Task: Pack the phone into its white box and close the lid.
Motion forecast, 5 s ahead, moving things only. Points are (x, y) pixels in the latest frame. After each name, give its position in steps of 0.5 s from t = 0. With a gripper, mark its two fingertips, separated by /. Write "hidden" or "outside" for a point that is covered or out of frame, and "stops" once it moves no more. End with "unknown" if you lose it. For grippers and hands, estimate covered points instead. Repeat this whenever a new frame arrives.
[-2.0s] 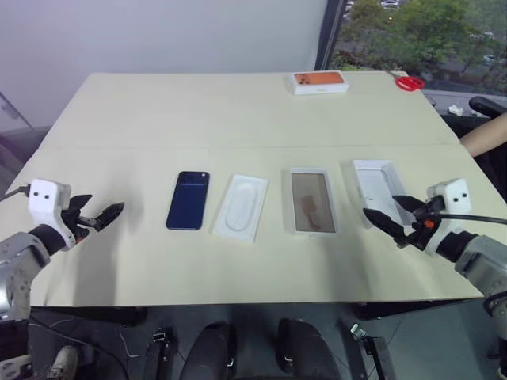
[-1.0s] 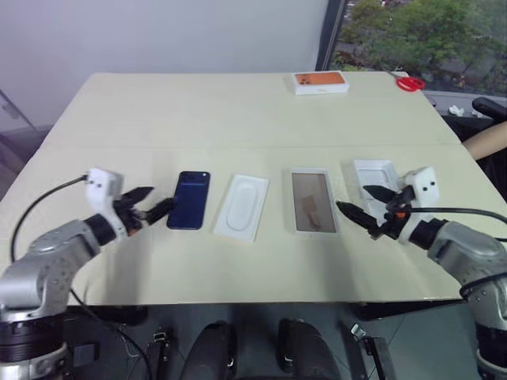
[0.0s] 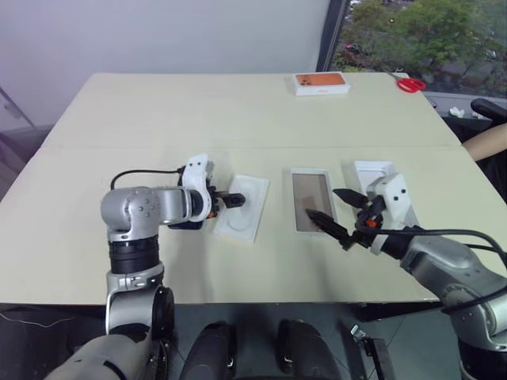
white moulded insert tray: (241, 207) (244, 207) (258, 196) (278, 182) (290, 191) (305, 192) (310, 202) (314, 207) (316, 207) (312, 206) (311, 200)
left gripper: (246, 199)/(233, 204) (244, 202)/(233, 206) (246, 191)/(243, 195) (266, 176)/(264, 180) (281, 181)/(279, 185) (294, 184)/(291, 187) (299, 186)/(296, 190) (280, 176)/(277, 181) (233, 188)/(247, 205) (232, 210)/(245, 239) (235, 211)/(249, 239)
right gripper: (333, 191)/(306, 210) (333, 190)/(305, 210) (338, 187)/(310, 208) (355, 185)/(325, 206) (368, 188)/(337, 207) (369, 188)/(338, 206) (367, 187)/(336, 205) (361, 185)/(330, 204) (327, 188)/(321, 194) (311, 193)/(311, 196) (310, 183)/(310, 186)

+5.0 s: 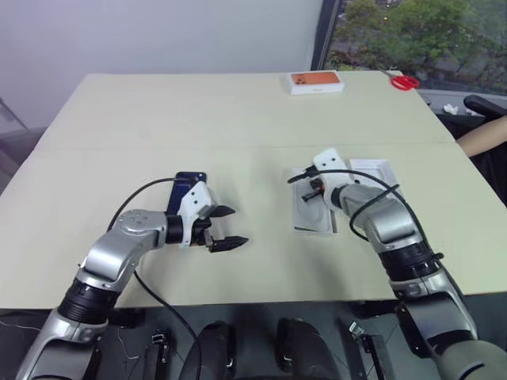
white moulded insert tray: (311, 200) (311, 199) (311, 199) (311, 199) (311, 199) (311, 199) (312, 199) (312, 197) (313, 194) (313, 191) (310, 190)
left gripper: (235, 211)/(249, 239) (238, 211)/(252, 241) (240, 212)/(253, 241) (242, 213)/(255, 241) (242, 211)/(255, 239) (240, 211)/(253, 239) (241, 211)/(254, 239) (242, 211)/(255, 239) (241, 210)/(255, 237) (241, 209)/(255, 236) (230, 205)/(239, 229)
right gripper: (310, 183)/(310, 186) (297, 190)/(297, 193) (305, 190)/(305, 193) (311, 208)/(311, 211) (311, 207)/(311, 210) (309, 212)/(308, 215) (306, 218)/(306, 222) (308, 212)/(308, 216) (309, 203)/(309, 207) (310, 194)/(309, 198) (291, 199)/(291, 202)

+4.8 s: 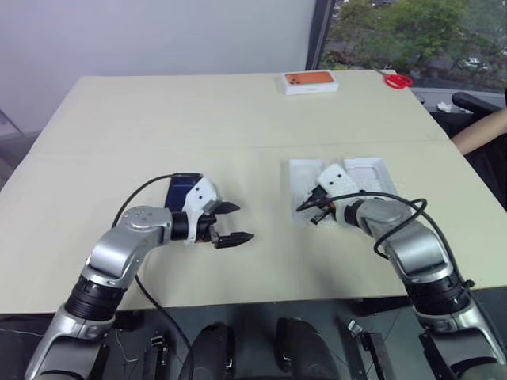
dark blue phone: (183, 201) (183, 201) (183, 201) (196, 202) (206, 200) (206, 200) (206, 200) (202, 197) (200, 198) (206, 186) (242, 175)
left gripper: (240, 207)/(254, 235) (214, 202)/(215, 220) (187, 197)/(176, 204) (199, 199)/(183, 207) (204, 196)/(192, 209) (205, 195)/(192, 209) (205, 195)/(192, 209) (210, 196)/(196, 208) (201, 195)/(189, 206) (199, 190)/(193, 197) (231, 184)/(229, 188)
right gripper: (307, 197)/(307, 200) (267, 201)/(267, 205) (227, 206)/(227, 209) (200, 211)/(199, 214) (200, 209)/(200, 212) (224, 200)/(223, 203) (225, 201)/(224, 204) (215, 205)/(214, 208) (214, 207)/(213, 210) (226, 208)/(225, 211) (267, 204)/(267, 208)

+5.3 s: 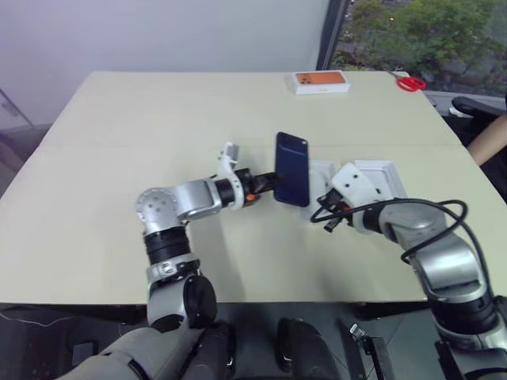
dark blue phone: (292, 169) (315, 188) (317, 191) (319, 192) (320, 194) (317, 197) (314, 200) (310, 208) stops
white box base with brown interior: (319, 193) (319, 193) (320, 194) (320, 194) (320, 195) (317, 199) (314, 203) (310, 209) stops
left gripper: (280, 177)/(278, 182) (306, 190)/(304, 195) (293, 193)/(291, 197) (275, 195)/(274, 198) (274, 203)/(272, 205) (286, 218)/(285, 220) (299, 232)/(299, 235) (296, 240)/(294, 242) (291, 238)/(289, 240) (277, 224)/(276, 227) (259, 214)/(258, 216)
right gripper: (318, 199)/(318, 202) (360, 203)/(360, 207) (360, 204)/(360, 207) (357, 203)/(357, 206) (351, 204)/(351, 207) (343, 212)/(343, 215) (335, 220)/(334, 223) (334, 228)/(334, 232) (338, 226)/(337, 229) (349, 207)/(349, 211) (354, 206)/(358, 210)

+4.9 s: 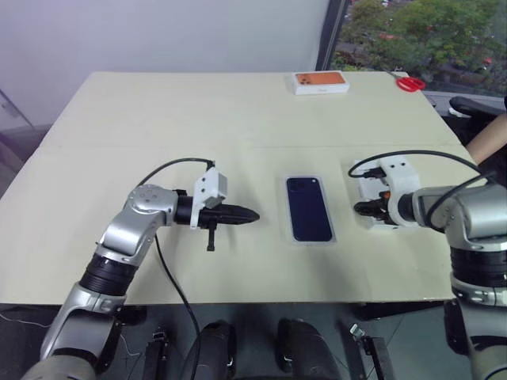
white box lid with blue phone picture: (385, 194) (375, 191) (299, 181) (253, 187) (269, 204) (293, 209) (289, 214) (294, 212) (298, 209) (307, 206) (310, 206)
left gripper: (260, 215)/(259, 218) (257, 207)/(256, 209) (240, 195)/(239, 197) (235, 190)/(234, 192) (260, 198)/(259, 201) (276, 197)/(275, 199) (238, 204)/(237, 206) (259, 222)/(258, 224) (270, 212)/(269, 214) (280, 205)/(279, 207) (284, 203)/(283, 206)
right gripper: (354, 207)/(358, 211) (355, 204)/(359, 208) (284, 193)/(289, 198) (243, 191)/(251, 197) (279, 178)/(286, 185) (326, 174)/(331, 179) (333, 190)/(336, 195) (321, 195)/(321, 198) (318, 198)/(318, 201) (325, 197)/(325, 201) (328, 199)/(328, 202)

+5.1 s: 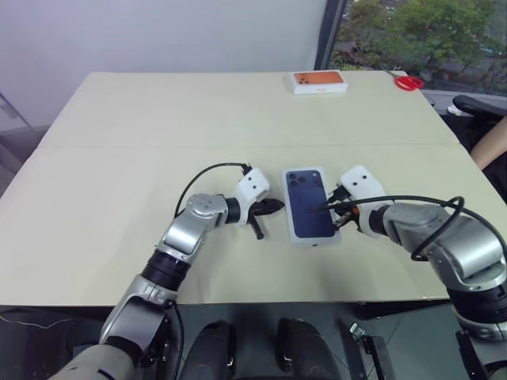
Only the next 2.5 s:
left gripper: (284, 203)/(284, 206) (285, 202)/(284, 204) (281, 195)/(280, 198) (270, 186)/(269, 189) (297, 180)/(296, 182) (264, 165)/(263, 168)
right gripper: (328, 199)/(328, 203) (327, 199)/(327, 202) (332, 197)/(332, 200) (348, 200)/(348, 203) (321, 228)/(320, 231) (345, 200)/(345, 203)

